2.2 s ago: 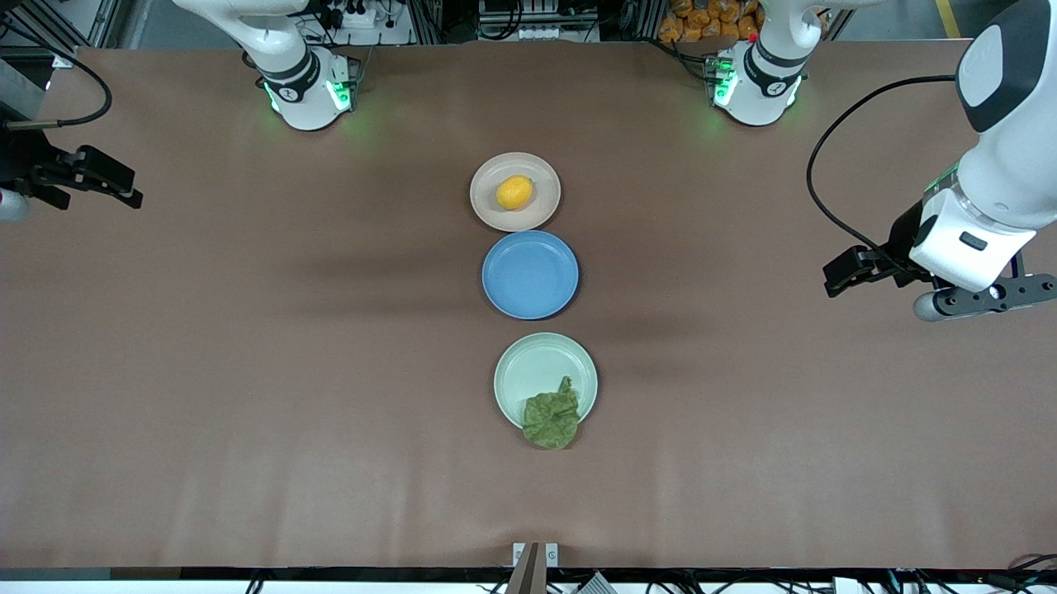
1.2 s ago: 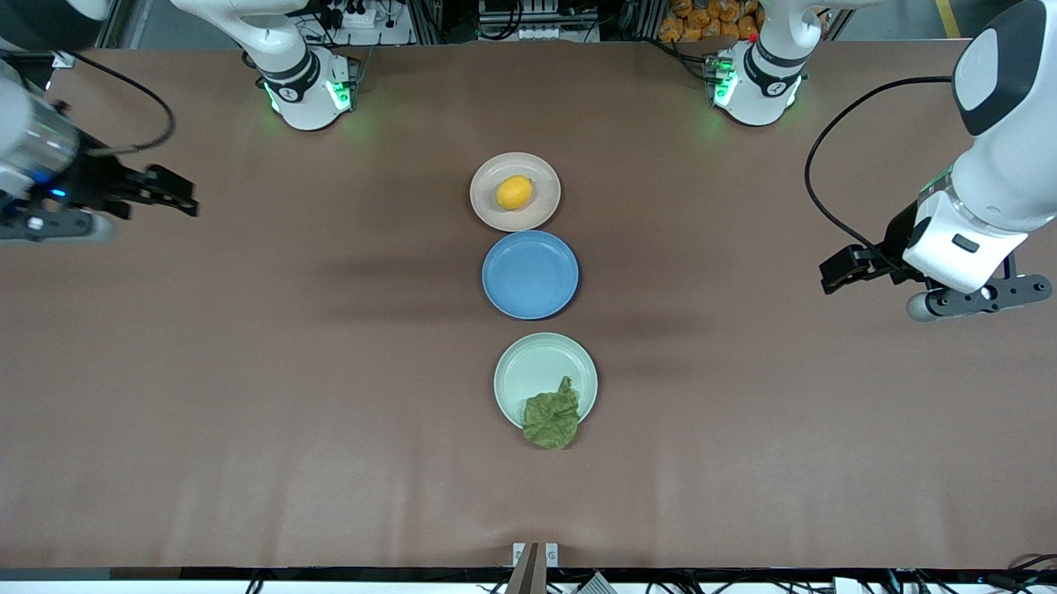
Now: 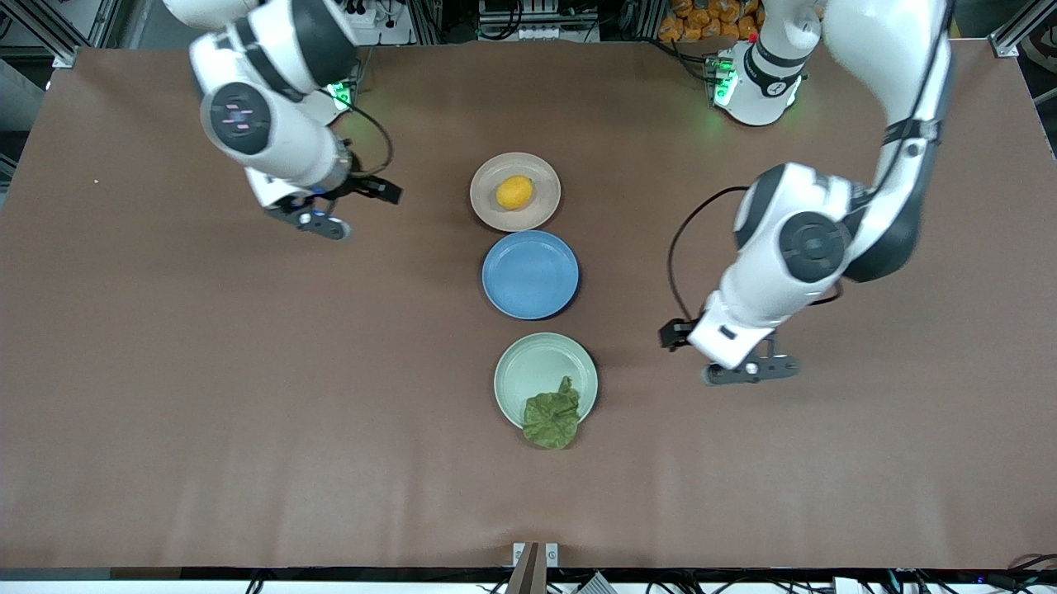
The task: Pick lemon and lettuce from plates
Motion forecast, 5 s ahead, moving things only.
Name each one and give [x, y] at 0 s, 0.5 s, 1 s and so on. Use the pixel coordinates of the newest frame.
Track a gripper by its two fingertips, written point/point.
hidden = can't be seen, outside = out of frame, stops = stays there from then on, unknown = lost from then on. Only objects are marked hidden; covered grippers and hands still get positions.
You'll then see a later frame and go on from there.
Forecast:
yellow lemon: [514, 193] [514, 193] [514, 193] [514, 193] [512, 194] [489, 196] [415, 217] [324, 245] [247, 291] [226, 323] [232, 337]
robot's left gripper: [671, 347]/[723, 342] [607, 348]/[653, 340] [577, 354]/[621, 343] [563, 374]/[605, 361] [554, 394]/[594, 377] [540, 397]/[578, 381] [541, 399]/[578, 382] [544, 403]/[581, 387] [552, 406]/[577, 395] [562, 404]/[568, 401] [566, 404]/[567, 404]
robot's right gripper: [345, 179]/[392, 195] [419, 173]/[459, 194] [471, 177]/[507, 199] [490, 177]/[525, 197] [503, 178]/[527, 192] [483, 181]/[507, 197] [412, 190]/[440, 206] [316, 229]/[348, 241] [231, 280]/[264, 286] [194, 328]/[227, 330] [214, 343]/[246, 346]

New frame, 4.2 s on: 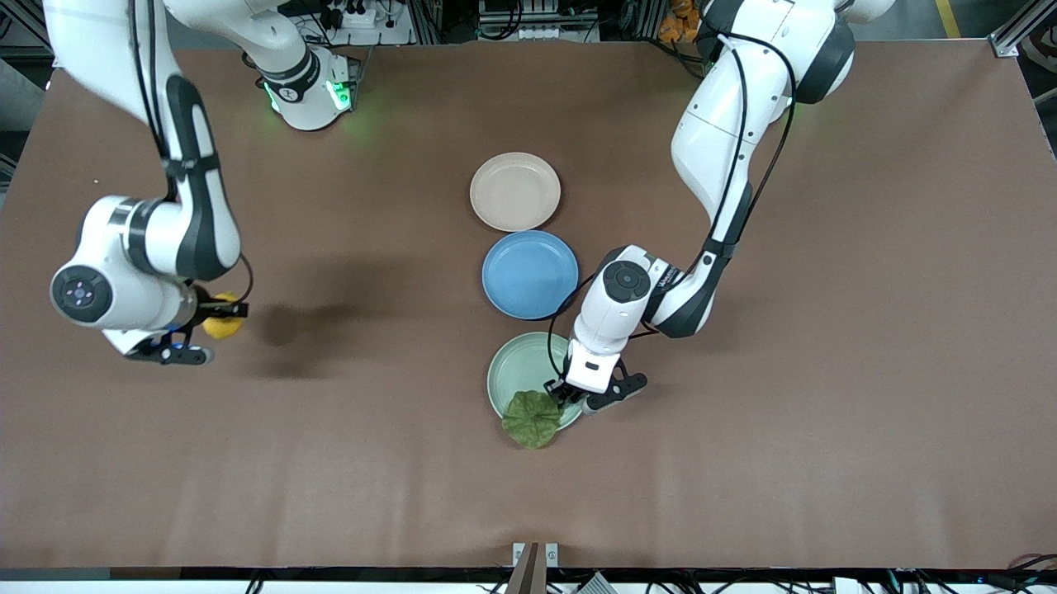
yellow lemon: [223, 315] [229, 329] [235, 343] [240, 355] stops
green lettuce leaf: [533, 417] [535, 417] [537, 416] [538, 416] [541, 413] [559, 413] [593, 410] [640, 399] [669, 384] [692, 373] [710, 362]
robot's left gripper: [558, 405]/[572, 399] [564, 403]/[566, 402] [569, 408]/[570, 408] [572, 412]/[572, 412] [576, 411]/[576, 410] [591, 410]/[592, 410] [620, 408]/[621, 407] [657, 403]/[658, 403] [691, 392]/[692, 391] [708, 376]/[708, 376] [733, 363]/[733, 363]
robot's right gripper: [210, 306]/[243, 309] [204, 336]/[237, 337] [206, 346]/[248, 350] [204, 347]/[248, 351] [202, 348]/[245, 351] [200, 348]/[243, 351] [199, 349]/[243, 351] [200, 349]/[243, 352] [195, 351]/[239, 353] [152, 348]/[201, 347] [119, 332]/[171, 328]

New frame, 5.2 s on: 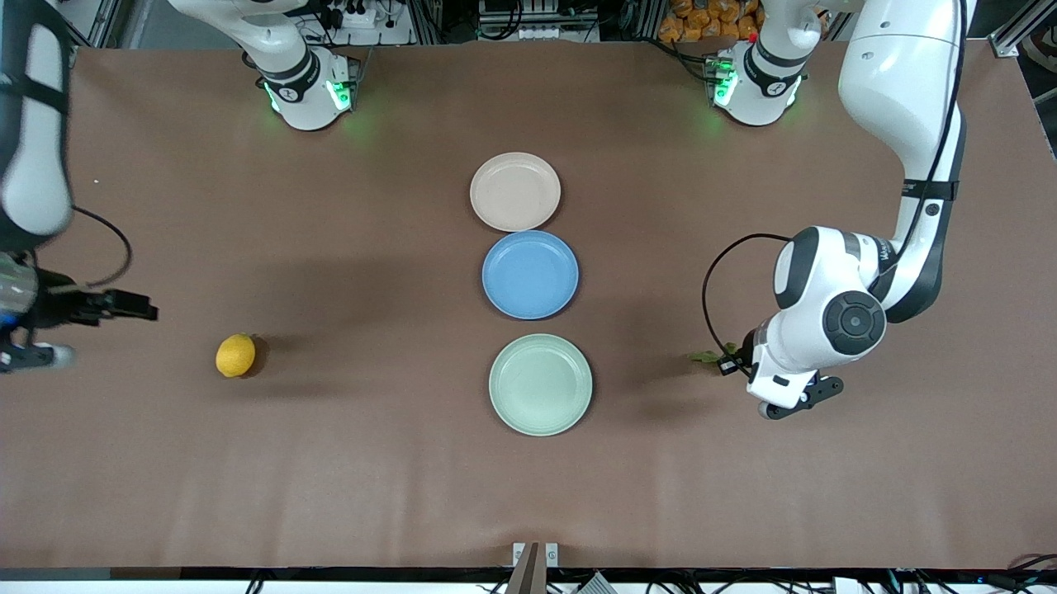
robot's left gripper: [736, 361]/[736, 361] [754, 360]/[755, 359] [744, 362]/[776, 353] [743, 363]/[788, 351] [751, 365]/[797, 353] [784, 369]/[832, 359] [811, 355]/[864, 345] [833, 335]/[890, 326] [854, 281]/[917, 273] [873, 233]/[942, 232] [881, 208]/[953, 208]
robot's right gripper: [100, 319]/[153, 314] [45, 260]/[104, 255] [19, 207]/[87, 207] [9, 203]/[79, 204] [10, 202]/[80, 203] [13, 201]/[84, 201] [26, 208]/[94, 204] [22, 209]/[90, 205] [13, 200]/[84, 197] [29, 198]/[99, 195] [41, 200]/[110, 195]

